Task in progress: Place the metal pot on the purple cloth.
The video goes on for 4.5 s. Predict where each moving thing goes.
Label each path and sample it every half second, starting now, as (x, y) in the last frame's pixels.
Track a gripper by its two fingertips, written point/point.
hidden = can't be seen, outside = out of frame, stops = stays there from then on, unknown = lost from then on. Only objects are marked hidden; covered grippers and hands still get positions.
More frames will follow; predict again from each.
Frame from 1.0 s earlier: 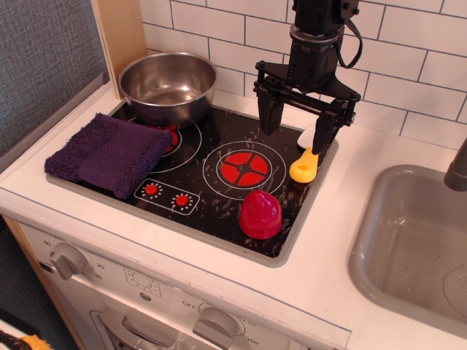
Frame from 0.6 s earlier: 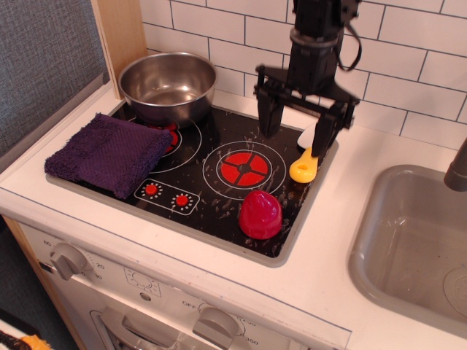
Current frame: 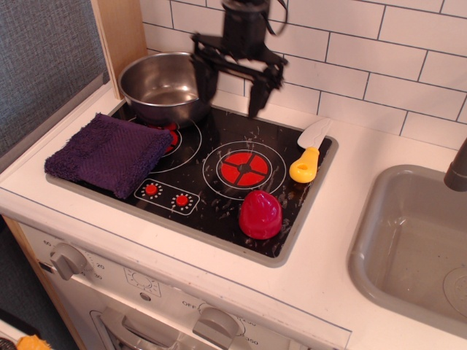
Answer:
metal pot: (169, 90) (169, 90) (169, 91) (175, 97) (158, 83) (96, 92) (77, 125) (88, 131) (93, 133) (93, 133)
black robot gripper: (205, 101)/(252, 117) (194, 96)/(238, 109) (190, 108)/(228, 127) (205, 117)/(222, 127) (193, 91)/(206, 98) (142, 103)/(155, 110) (120, 136)/(136, 141) (130, 132)/(151, 139) (147, 100)/(196, 112) (187, 93)/(234, 112)

